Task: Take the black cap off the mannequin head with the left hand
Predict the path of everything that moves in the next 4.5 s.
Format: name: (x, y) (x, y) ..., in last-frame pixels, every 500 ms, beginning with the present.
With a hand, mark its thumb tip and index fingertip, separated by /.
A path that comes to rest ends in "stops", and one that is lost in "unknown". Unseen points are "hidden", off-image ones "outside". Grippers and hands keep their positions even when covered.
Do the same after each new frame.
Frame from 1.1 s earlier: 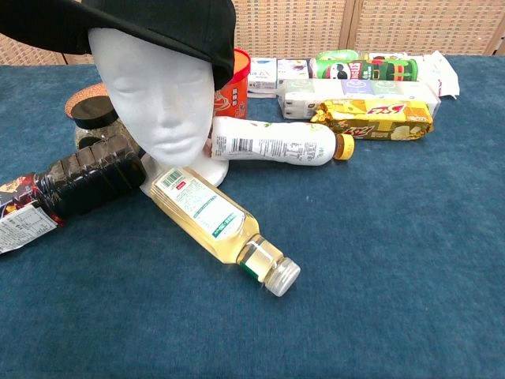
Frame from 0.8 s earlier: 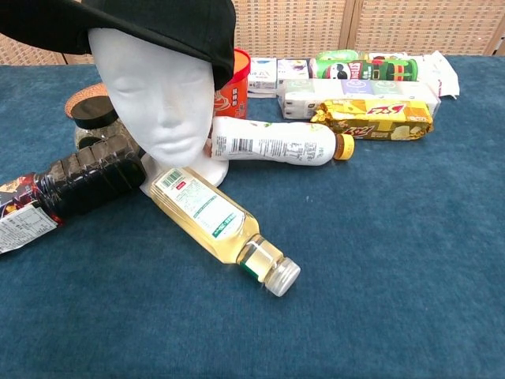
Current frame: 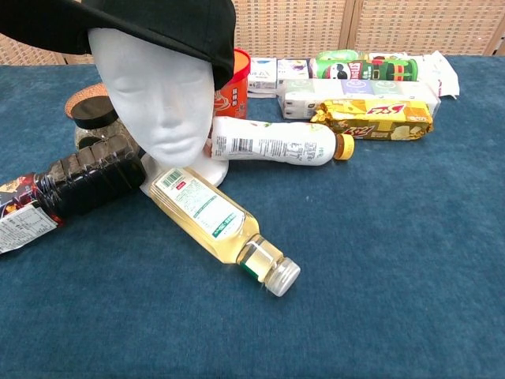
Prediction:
black baseball cap: (133, 22) (133, 22) (133, 22) (112, 10) hidden hidden hidden (24, 36) (38, 60) (57, 84)
left black robot hand: outside (7, 58)/(0, 0) (119, 58)/(110, 0) (107, 14)/(104, 0) outside outside outside (24, 32)/(32, 4) (32, 61)/(39, 10) (24, 68)/(17, 8)

